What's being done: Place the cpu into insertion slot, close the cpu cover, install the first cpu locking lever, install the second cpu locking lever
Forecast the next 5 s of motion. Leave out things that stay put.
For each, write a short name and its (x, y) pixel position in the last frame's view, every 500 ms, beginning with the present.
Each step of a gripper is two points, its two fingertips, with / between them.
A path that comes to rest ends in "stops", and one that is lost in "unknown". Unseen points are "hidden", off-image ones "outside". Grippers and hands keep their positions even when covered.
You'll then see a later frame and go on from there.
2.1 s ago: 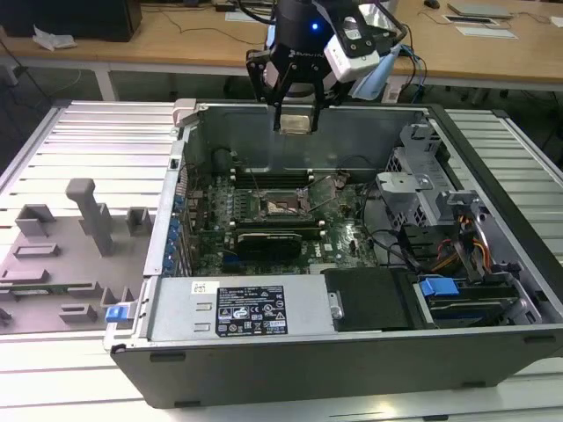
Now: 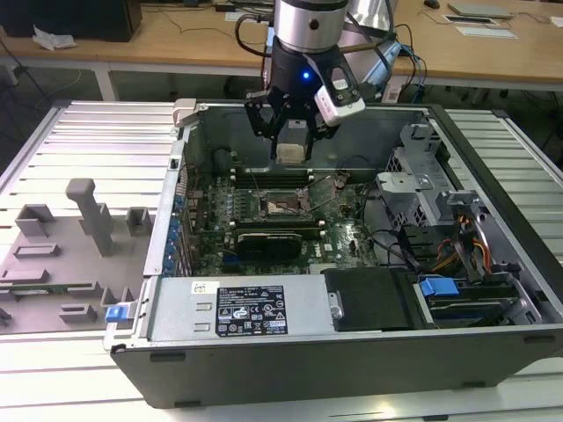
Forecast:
silver CPU chip: (290, 153) (290, 159) (289, 165) (289, 170) (288, 176) (288, 179) (288, 179) stops
gripper: (305, 159)/(276, 158) (304, 164)/(275, 163) (303, 169)/(275, 168) (303, 174)/(275, 174) (302, 179)/(275, 179) (301, 183)/(274, 183) (302, 185)/(275, 182) (302, 186)/(276, 182) (303, 188)/(277, 181) stops

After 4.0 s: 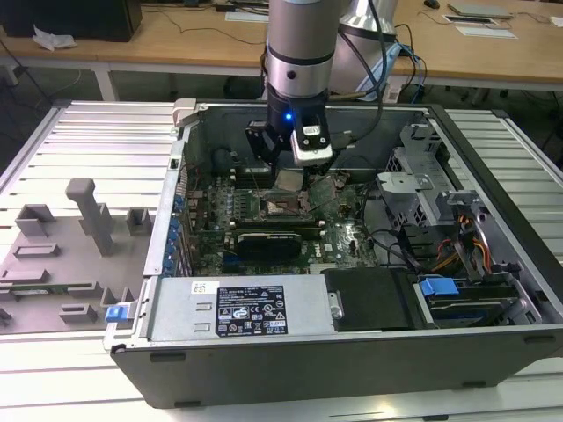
silver CPU chip: (289, 180) (289, 182) (290, 183) (290, 185) (291, 186) (291, 187) (291, 188) (292, 189) stops
gripper: (303, 188)/(277, 181) (304, 190)/(279, 181) (304, 192)/(280, 182) (304, 194)/(282, 182) (304, 195)/(283, 182) (304, 197)/(284, 183) (303, 199)/(286, 183) (303, 200)/(287, 184) (302, 202)/(289, 185) stops

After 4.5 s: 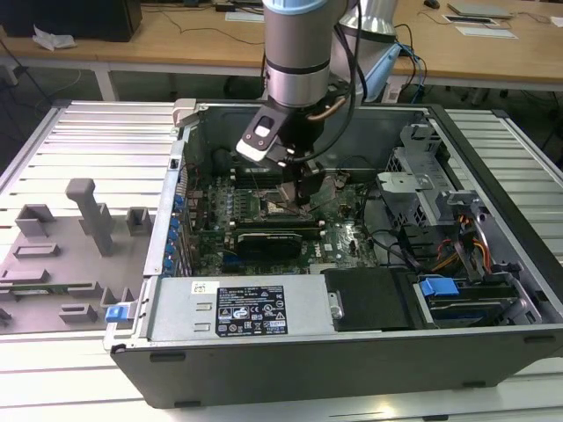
gripper: (301, 204)/(290, 186) (300, 205)/(291, 187) (299, 207)/(292, 188) (299, 207)/(293, 189) (299, 206)/(292, 188) (297, 208)/(293, 189) (296, 205)/(293, 187) (292, 206)/(289, 188) (290, 206)/(287, 189) stops

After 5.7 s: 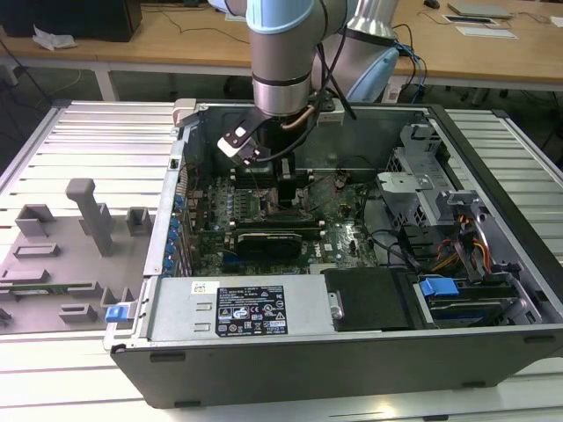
gripper: (285, 209)/(282, 192) (284, 211)/(282, 194) (283, 213)/(281, 196) (283, 213)/(281, 196) (283, 213)/(281, 196) (283, 214)/(281, 194) (283, 211)/(281, 191) (283, 211)/(281, 191) (283, 208)/(282, 195) (282, 202)/(282, 201) (283, 196)/(283, 196)

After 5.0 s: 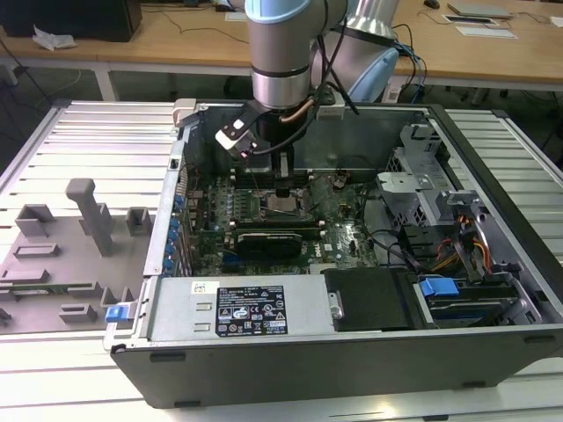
gripper: (283, 196)/(283, 196) (284, 185)/(284, 185) (284, 184)/(284, 184) (284, 184)/(284, 184) (284, 184)/(284, 184) (289, 183)/(289, 183) (290, 180)/(290, 180) (287, 179)/(287, 178) (287, 178)/(287, 177) (296, 178)/(296, 178) (306, 178)/(306, 178)

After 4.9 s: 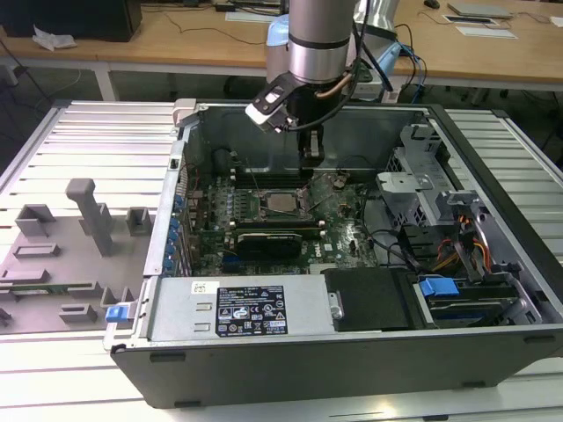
metal CPU socket cover: (318, 193) (318, 193) (318, 193) (318, 193) (318, 193) (318, 193) (318, 193) (317, 192) (315, 191) (313, 190) (306, 188)
gripper: (305, 178)/(305, 178) (306, 177)/(306, 177) (316, 177)/(316, 177) (326, 177)/(326, 177) (338, 177)/(338, 177) (340, 180)/(340, 180) (342, 183)/(342, 183) (341, 184)/(341, 184) (332, 184)/(332, 183) (330, 184)/(330, 183) (320, 184)/(320, 183)

